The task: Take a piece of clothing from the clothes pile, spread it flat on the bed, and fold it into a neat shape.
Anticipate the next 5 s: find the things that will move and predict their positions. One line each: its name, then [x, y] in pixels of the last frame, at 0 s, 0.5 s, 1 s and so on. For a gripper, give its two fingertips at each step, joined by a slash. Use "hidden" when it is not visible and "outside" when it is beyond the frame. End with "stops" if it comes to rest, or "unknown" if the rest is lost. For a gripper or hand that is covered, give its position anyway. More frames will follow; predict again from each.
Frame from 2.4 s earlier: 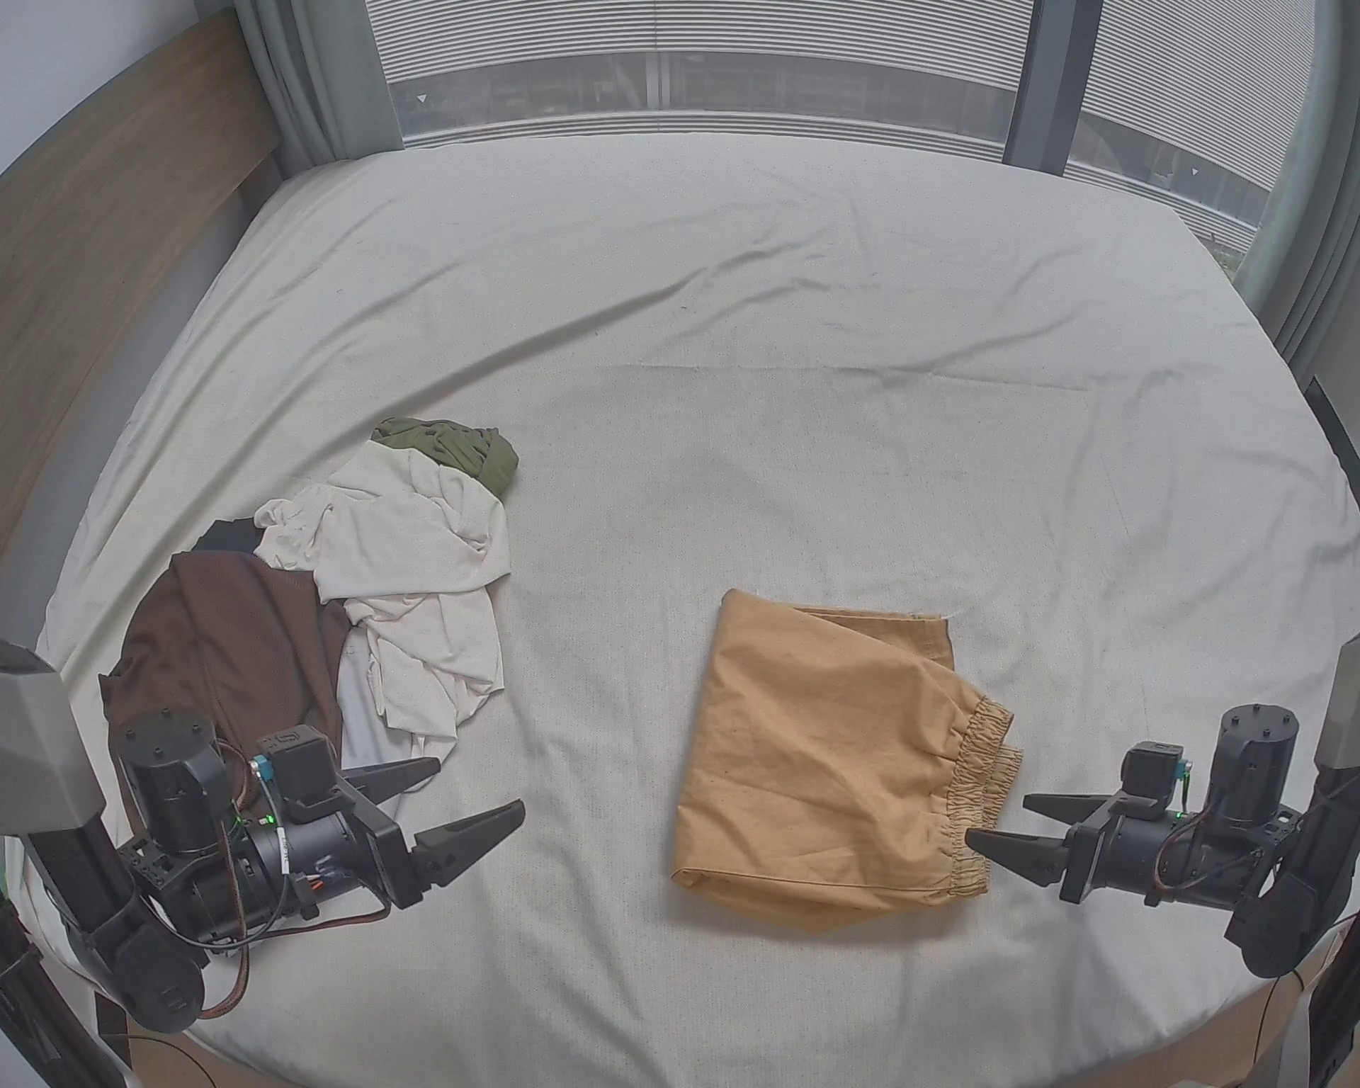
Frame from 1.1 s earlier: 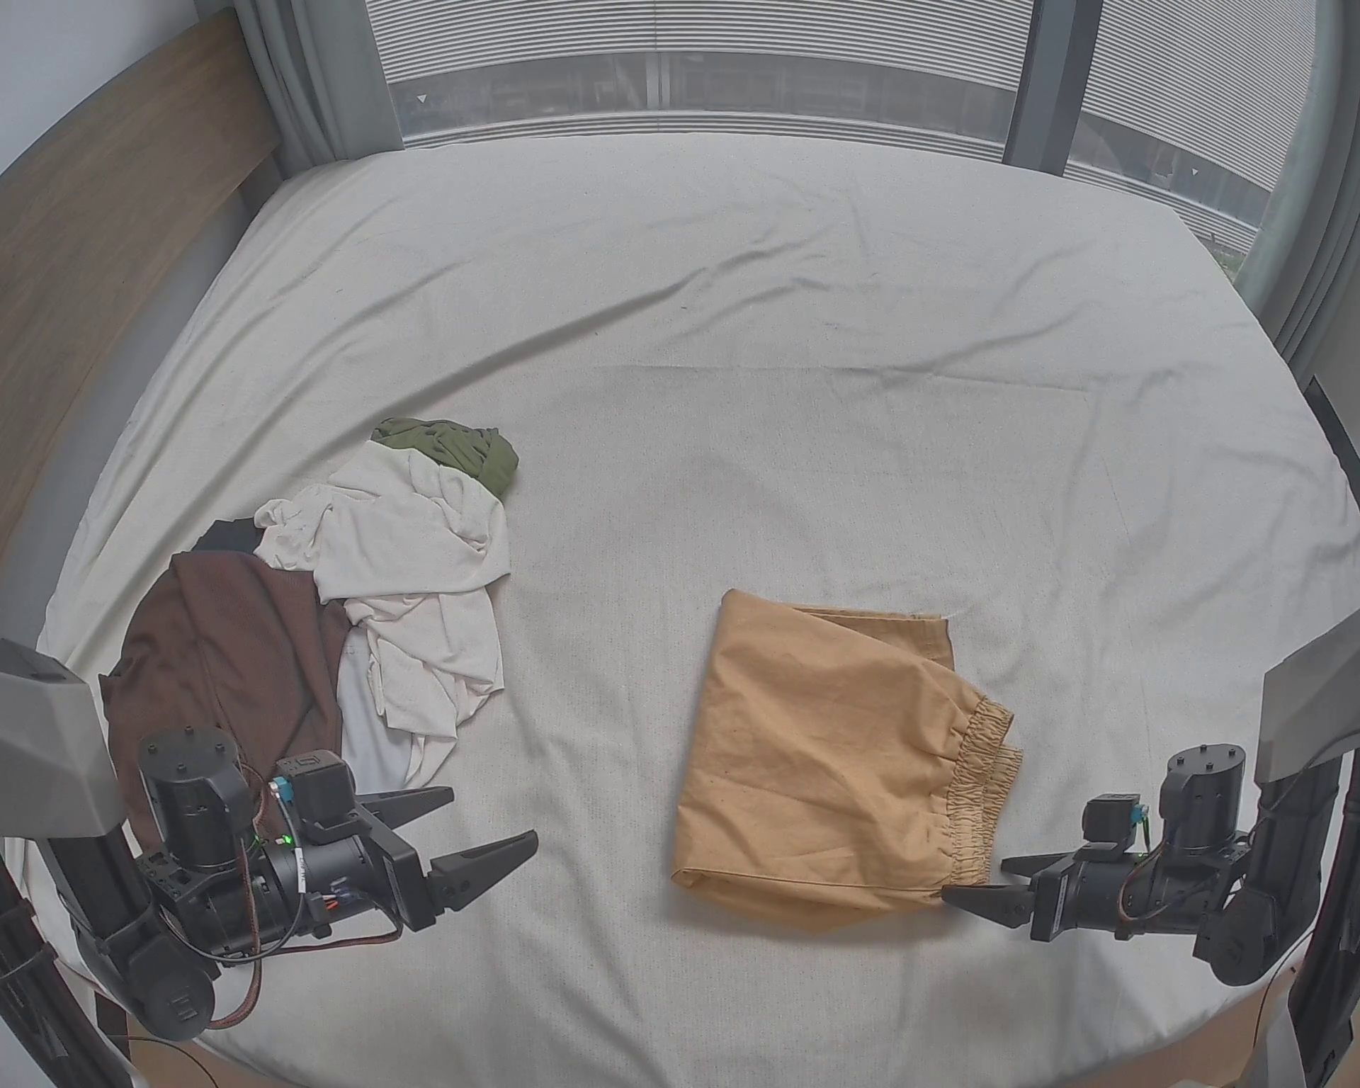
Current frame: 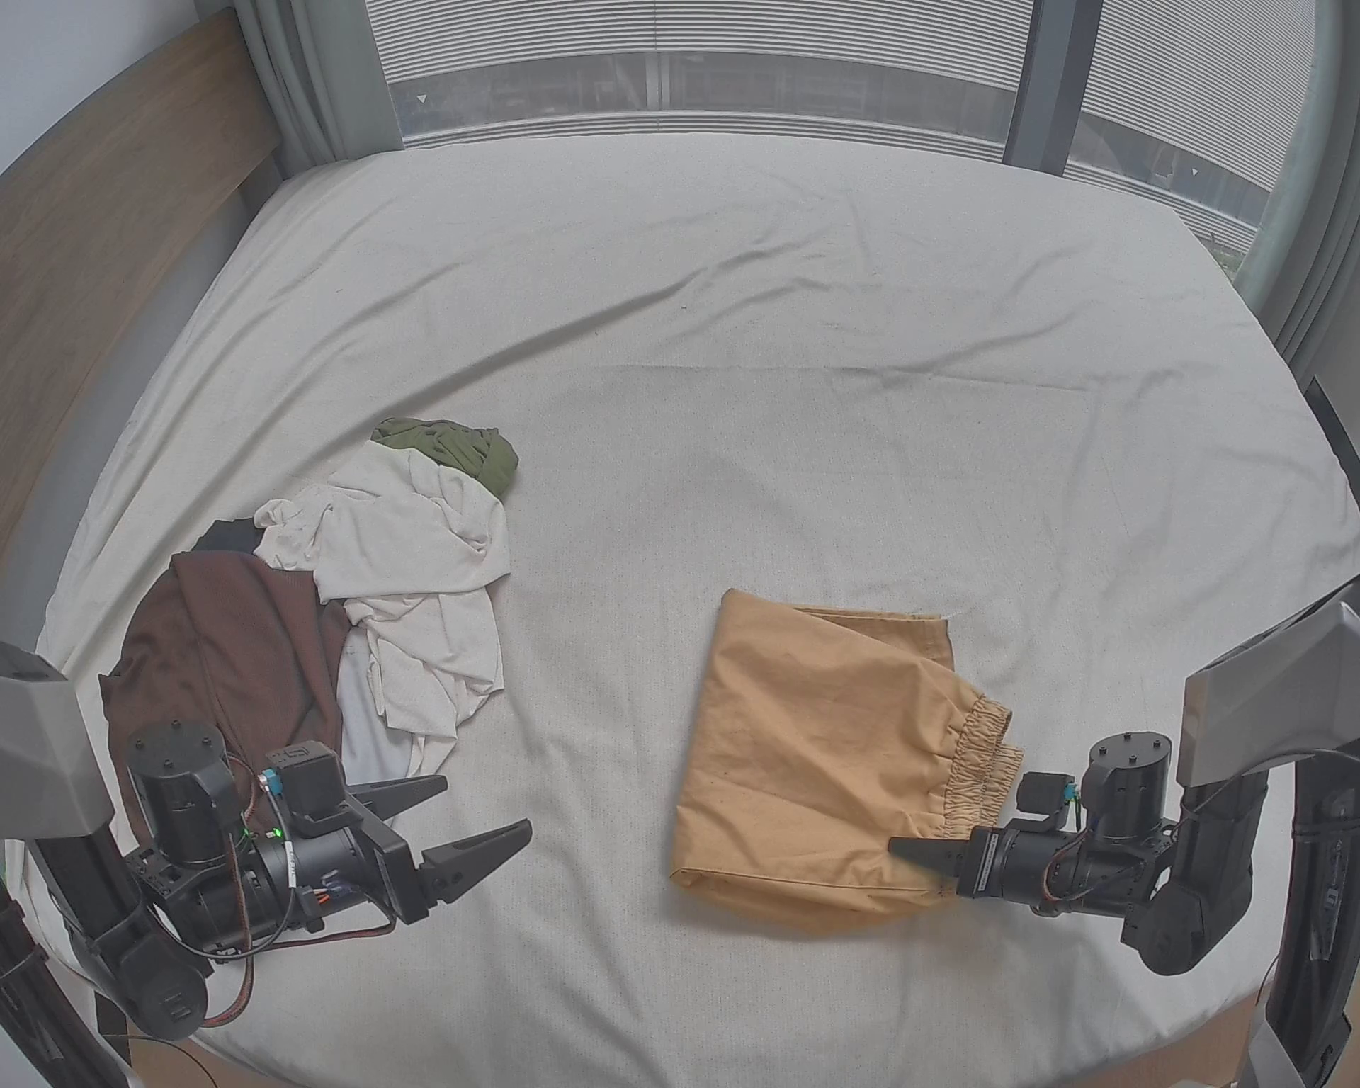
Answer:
folded tan shorts: [833, 761] [822, 758] [797, 732] [770, 698] [750, 627] [739, 518] [727, 448] [723, 423] [735, 466] [747, 510] [756, 536]
robot's right gripper: [898, 841]/[924, 843] [890, 816]/[901, 816] [843, 717]/[853, 717] [808, 683]/[818, 683] [794, 568]/[805, 572] [795, 429]/[804, 439] [771, 369]/[780, 381] [760, 336]/[769, 347] [785, 449]/[794, 457] [821, 550]/[832, 556] [817, 549]/[850, 566]

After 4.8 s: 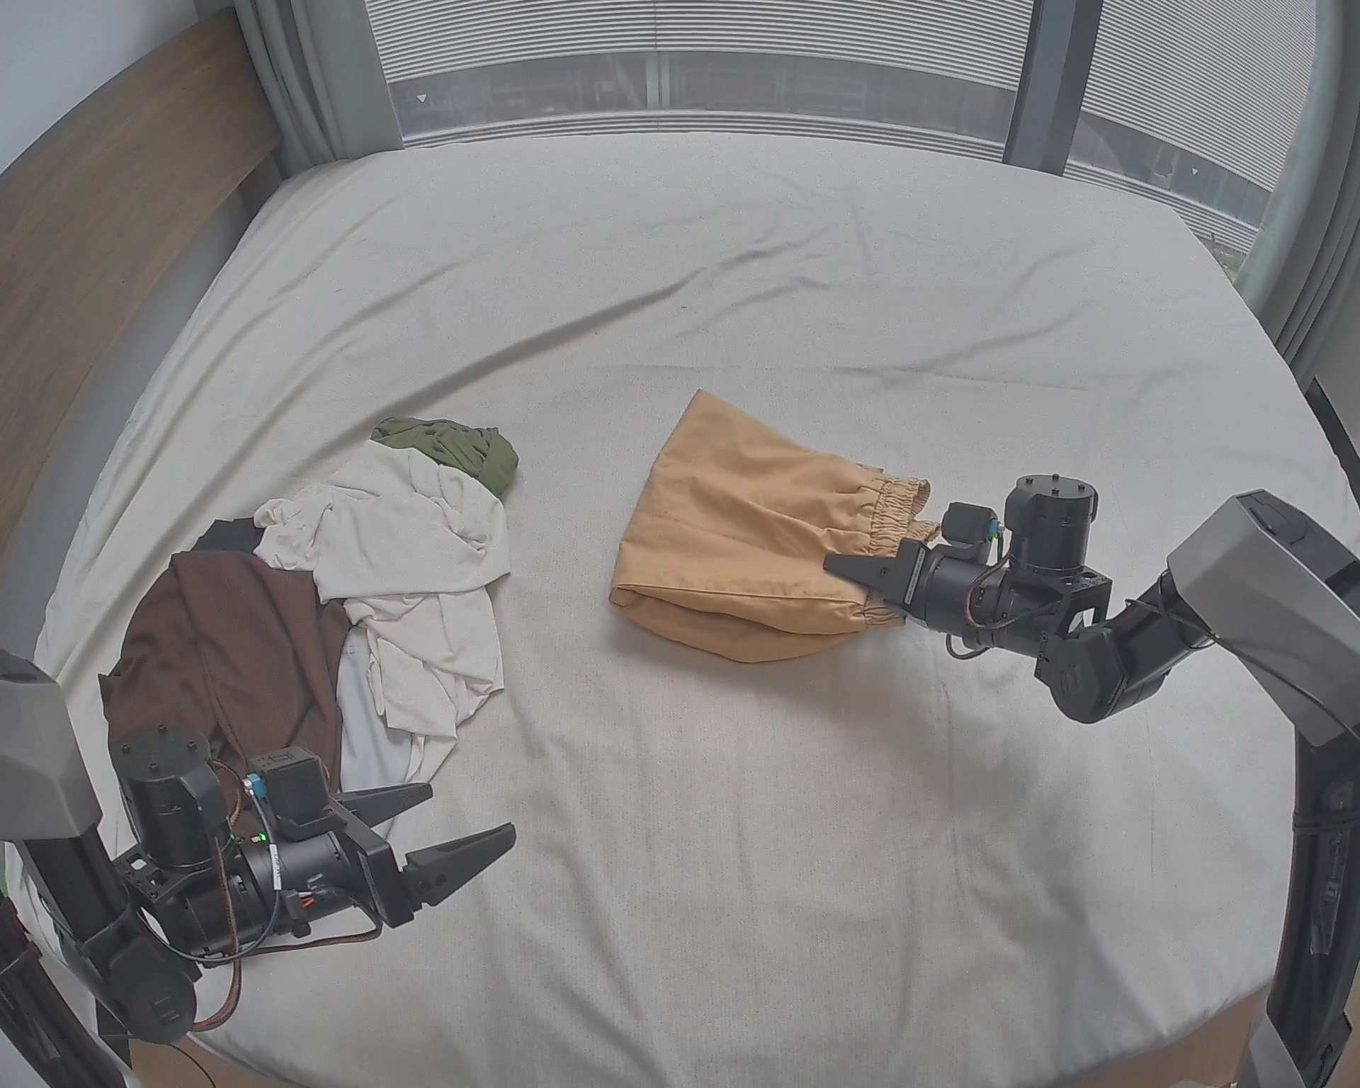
robot's left gripper: [430, 788]/[509, 831] [428, 784]/[507, 827] [426, 776]/[505, 819] [425, 773]/[504, 817] [424, 762]/[504, 806] [426, 662]/[491, 691] [370, 697]/[414, 762] [277, 825]/[312, 931] [164, 908]/[203, 1010] [102, 907]/[154, 1016] [60, 901]/[153, 964]
robot's right gripper: [829, 560]/[840, 566] [842, 528]/[891, 557] [909, 411]/[952, 451] [817, 472]/[867, 505] [819, 496]/[871, 528] [949, 396]/[991, 444] [1159, 513]/[1165, 530] [1312, 637]/[1297, 610] [1348, 864]/[1343, 787] [1291, 918]/[1344, 845] [1303, 888]/outside

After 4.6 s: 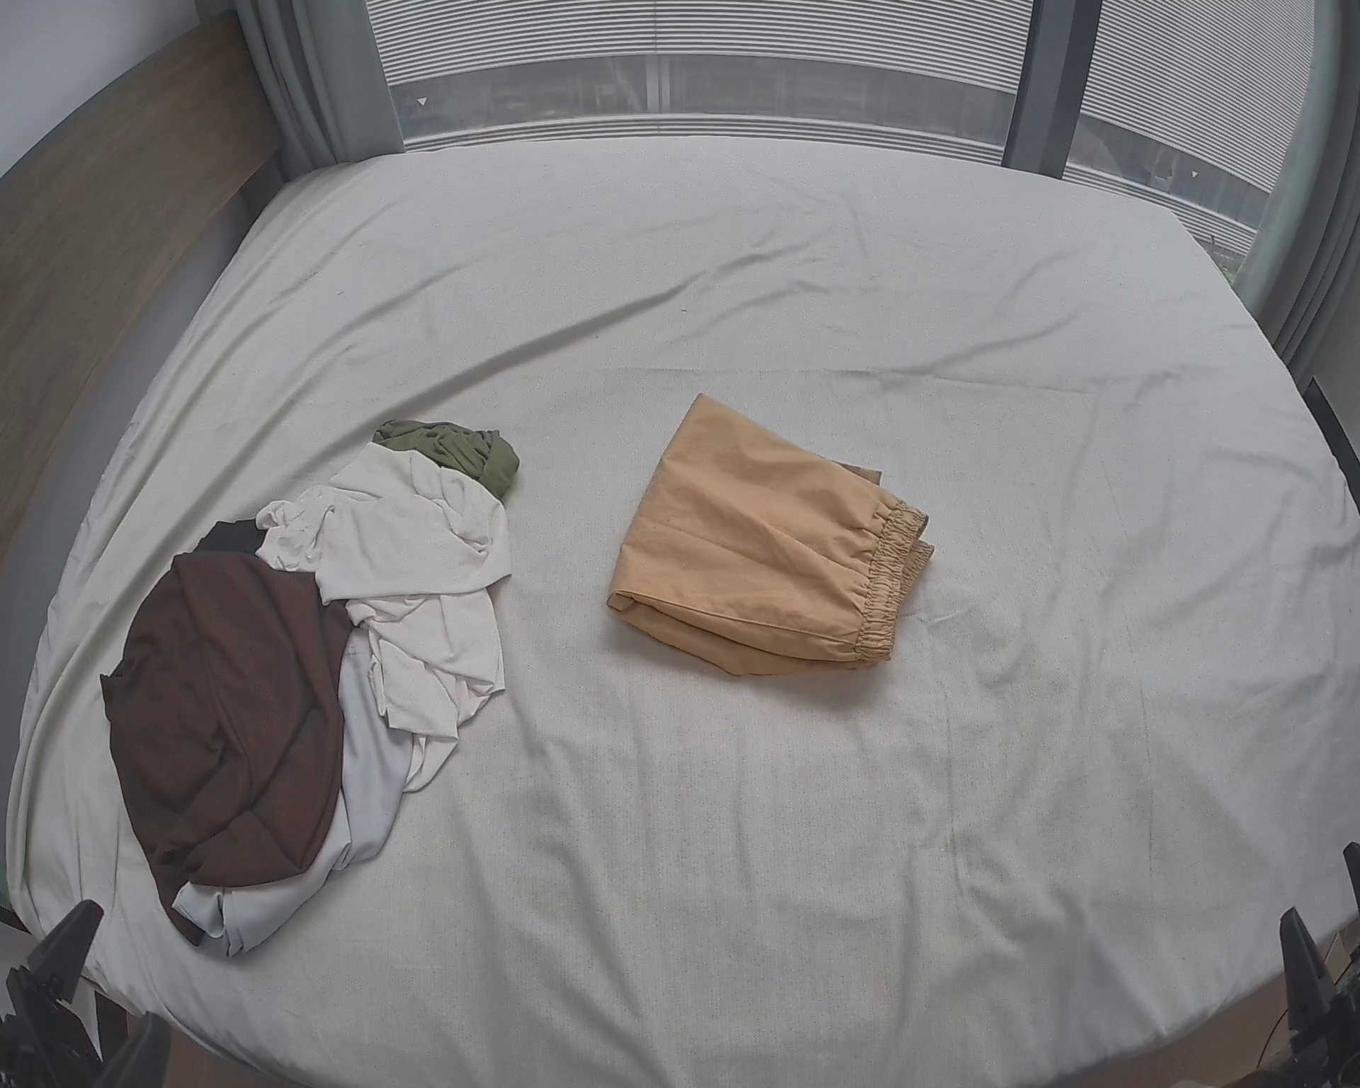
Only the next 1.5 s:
robot's left gripper: [89, 902]/[153, 1012] [59, 906]/[152, 962] stops

